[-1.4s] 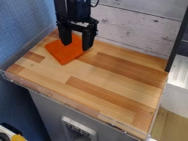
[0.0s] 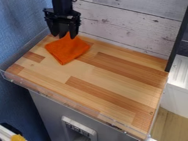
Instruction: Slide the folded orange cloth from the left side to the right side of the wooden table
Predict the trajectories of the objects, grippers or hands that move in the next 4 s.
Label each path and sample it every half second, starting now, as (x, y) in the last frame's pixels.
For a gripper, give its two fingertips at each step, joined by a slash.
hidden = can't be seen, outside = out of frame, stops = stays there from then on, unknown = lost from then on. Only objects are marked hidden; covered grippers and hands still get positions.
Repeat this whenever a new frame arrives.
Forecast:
folded orange cloth: (67, 48) (67, 48) (69, 49) (75, 51) (81, 54) (104, 63) (122, 71) (134, 75) (135, 77)
black robot gripper: (55, 36)/(72, 39) (58, 42)/(66, 44) (62, 48)/(66, 48) (69, 52)/(72, 52) (76, 56)/(79, 56) (98, 66)/(102, 66) (117, 73)/(120, 74) (126, 75)/(132, 77) (125, 76)/(139, 80)

